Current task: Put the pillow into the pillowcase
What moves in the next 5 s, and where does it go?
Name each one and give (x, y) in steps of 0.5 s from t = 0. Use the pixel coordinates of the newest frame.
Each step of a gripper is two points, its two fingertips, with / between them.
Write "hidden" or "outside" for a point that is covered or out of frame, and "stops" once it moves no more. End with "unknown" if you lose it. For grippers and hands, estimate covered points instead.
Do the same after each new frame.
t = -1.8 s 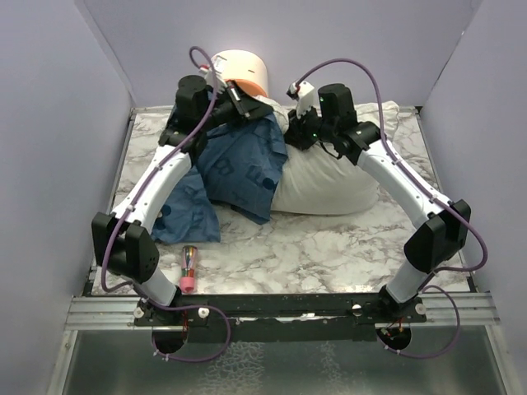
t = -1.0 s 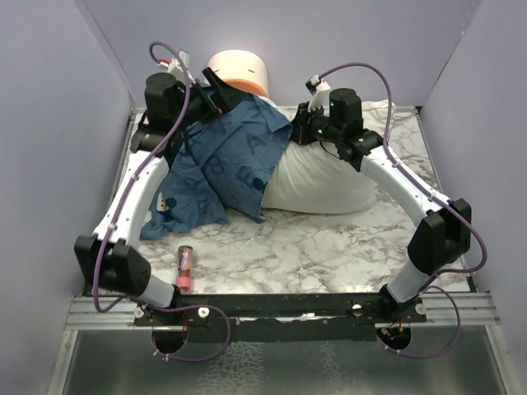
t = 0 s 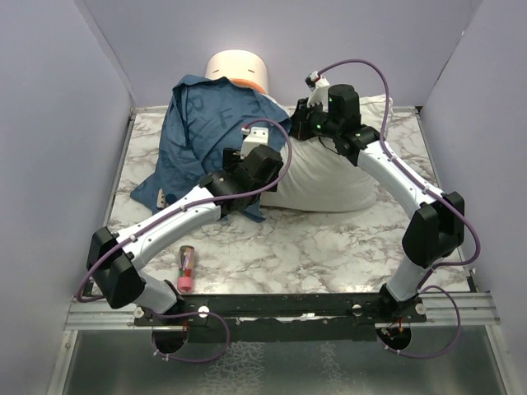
white pillow: (311, 156) (314, 164) (319, 170) (328, 170) (337, 169) (339, 169) (339, 169) (337, 165) (334, 148) (324, 156) (315, 163)
blue lettered pillowcase: (212, 150) (216, 167) (221, 178) (229, 163) (237, 147) (233, 146) (229, 148) (227, 150) (236, 189) (229, 185) (222, 180)
robot's left gripper: (237, 173)/(267, 175) (254, 161)/(254, 161) (281, 128)/(281, 128) (262, 128)/(267, 126) (230, 139)/(248, 136) (247, 208)/(271, 209) (255, 202)/(268, 202) (258, 190)/(258, 190) (268, 172)/(268, 172) (261, 157)/(261, 157) (263, 131)/(263, 131)
robot's right gripper: (280, 128)/(281, 128) (280, 127)/(281, 127) (285, 118)/(287, 118) (297, 133)/(315, 123) (304, 163)/(319, 139) (303, 194)/(316, 174) (303, 201)/(316, 183) (302, 201)/(317, 182) (307, 185)/(330, 167) (301, 181)/(314, 170) (289, 164)/(290, 164)

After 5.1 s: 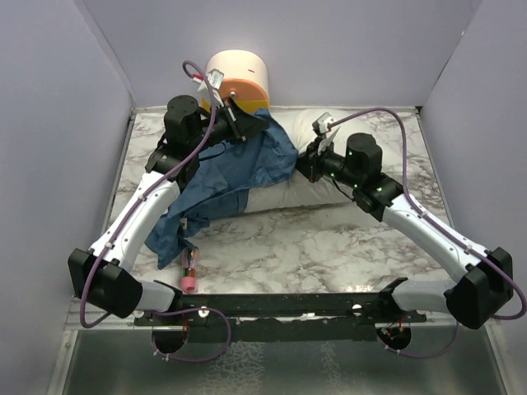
white pillow: (313, 165) (303, 189) (297, 185) (298, 179) (299, 178) (303, 176) (305, 173) (308, 171) (309, 168) (302, 191) (296, 201)
blue lettered pillowcase: (221, 179) (219, 182) (216, 175) (208, 169) (202, 168) (209, 167) (214, 169) (219, 171) (216, 167) (200, 159) (202, 161)
robot's left gripper: (268, 123)/(268, 123) (273, 121)/(273, 121) (239, 97)/(258, 93) (254, 115)/(272, 139) (266, 140)/(268, 146) (308, 110)/(308, 110) (290, 126)/(290, 126) (270, 120)/(270, 120) (277, 117)/(277, 117) (297, 97)/(297, 97) (288, 124)/(296, 122)
robot's right gripper: (288, 160)/(289, 159) (285, 153)/(286, 152) (284, 146)/(286, 146) (284, 139)/(285, 139) (284, 139)/(285, 139) (293, 127)/(294, 127) (294, 138)/(306, 134) (287, 164)/(304, 136) (283, 158)/(284, 156) (282, 136)/(283, 135) (290, 142)/(297, 141)

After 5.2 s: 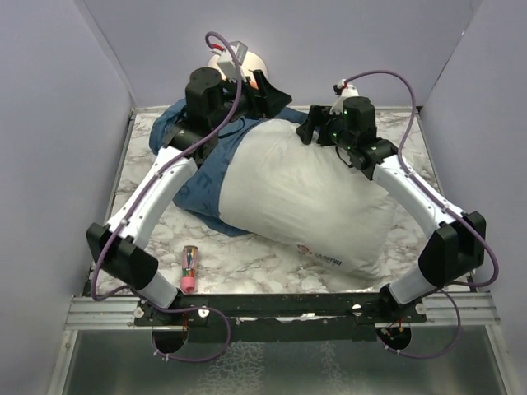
white pillow: (296, 196) (307, 188) (309, 186) (311, 184) (305, 178) (296, 172) (291, 168) (283, 172) (280, 175) stops
blue lettered pillowcase: (207, 163) (219, 160) (219, 160) (218, 161) (211, 169) (201, 180) (202, 183) (201, 196) (200, 204) stops
robot's left gripper: (272, 96)/(289, 97) (224, 160)/(240, 162) (220, 157)/(236, 158) (227, 155)/(227, 155) (262, 144)/(262, 144) (255, 160)/(255, 160) (234, 130)/(252, 121) (213, 97)/(229, 72) (212, 97)/(229, 68) (219, 81)/(232, 50) (225, 74)/(239, 43)
robot's right gripper: (296, 131)/(318, 130) (291, 144)/(307, 120) (280, 168)/(296, 149) (258, 172)/(275, 149) (264, 151)/(265, 150) (253, 158)/(254, 157) (269, 164)/(284, 142) (283, 177)/(301, 158) (289, 181)/(308, 164) (285, 179)/(305, 161) (288, 178)/(309, 160)

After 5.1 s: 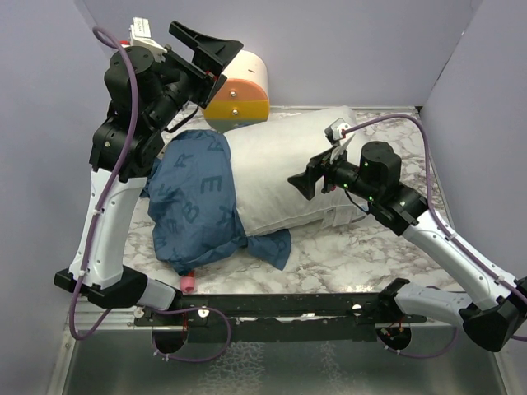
white pillow: (280, 175) (280, 175) (280, 175) (280, 175) (280, 175) (280, 175) (280, 175) (281, 175) (293, 169) (302, 162) (303, 158)
blue lettered pillowcase: (199, 203) (199, 203) (199, 203) (199, 203) (199, 203) (199, 203) (199, 203) (200, 203) (208, 201) (212, 196) (211, 192)
robot's left gripper: (224, 73)/(238, 42) (226, 74)/(240, 43) (226, 74)/(239, 43) (226, 70)/(240, 39) (227, 68)/(241, 37) (236, 172)/(255, 159) (221, 192)/(241, 187) (226, 199)/(226, 199) (253, 175)/(253, 175) (248, 160)/(248, 160) (252, 165)/(252, 165)
robot's right gripper: (289, 178)/(309, 160) (292, 180)/(312, 162) (293, 182)/(313, 164) (293, 182)/(313, 164) (293, 182)/(313, 164) (294, 181)/(315, 163) (285, 182)/(304, 166) (280, 181)/(294, 168) (266, 174)/(267, 174) (273, 180)/(285, 151) (287, 192)/(295, 164)

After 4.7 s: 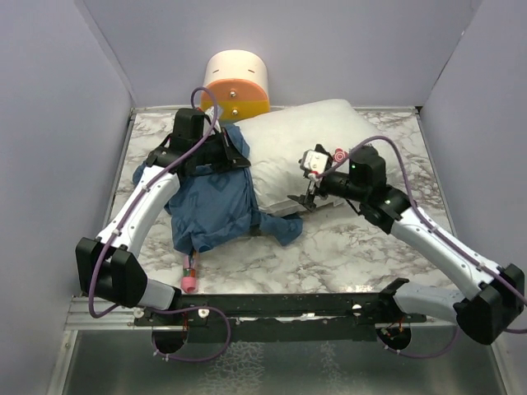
white pillow: (303, 160) (303, 156) (303, 166) (296, 174) (290, 174) (288, 174) (281, 173) (273, 174) (267, 179) (267, 183) (272, 183)
blue lettered pillowcase: (211, 193) (211, 192) (207, 155) (203, 183) (196, 173) (194, 174) (184, 175) (177, 187) (178, 207) (180, 217) (180, 214)
robot's left gripper: (249, 163)/(249, 163) (254, 159)/(254, 159) (275, 123)/(275, 123) (245, 161)/(259, 156) (216, 215)/(230, 207) (221, 225)/(235, 217) (240, 209)/(240, 209) (255, 219)/(256, 218) (231, 185)/(244, 182) (195, 148)/(221, 141) (175, 143)/(197, 133)
robot's right gripper: (288, 194)/(299, 161) (281, 174)/(282, 171) (266, 162)/(267, 161) (265, 187)/(266, 186) (258, 187)/(259, 186) (255, 187)/(256, 186) (250, 180)/(251, 179) (239, 186)/(240, 185) (245, 209)/(247, 206) (261, 206)/(271, 177) (313, 132)/(333, 135)

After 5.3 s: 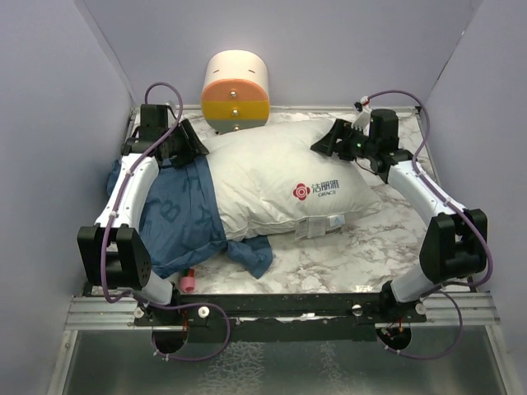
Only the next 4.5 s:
white pillow: (272, 184) (276, 191) (280, 197) (281, 198) (284, 199) (294, 207) (296, 209) (305, 195) (313, 185) (313, 185)
blue lettered pillowcase: (178, 215) (177, 214) (177, 214) (178, 213) (181, 208) (192, 193) (196, 184) (210, 177) (218, 175) (216, 177)
robot's left gripper: (196, 158)/(208, 152) (260, 128)/(260, 128) (189, 132)/(212, 128) (203, 153)/(215, 151) (222, 142)/(222, 142) (245, 127)/(245, 127) (253, 127)/(253, 127) (254, 125)/(254, 125) (229, 177)/(241, 177) (226, 141)/(246, 139)
robot's right gripper: (311, 148)/(324, 151) (327, 158)/(329, 158) (321, 148)/(335, 141) (305, 146)/(316, 140) (272, 138)/(286, 124) (264, 160)/(274, 142) (269, 153)/(270, 152) (279, 125)/(280, 124) (270, 187)/(270, 186) (269, 188)/(269, 186)

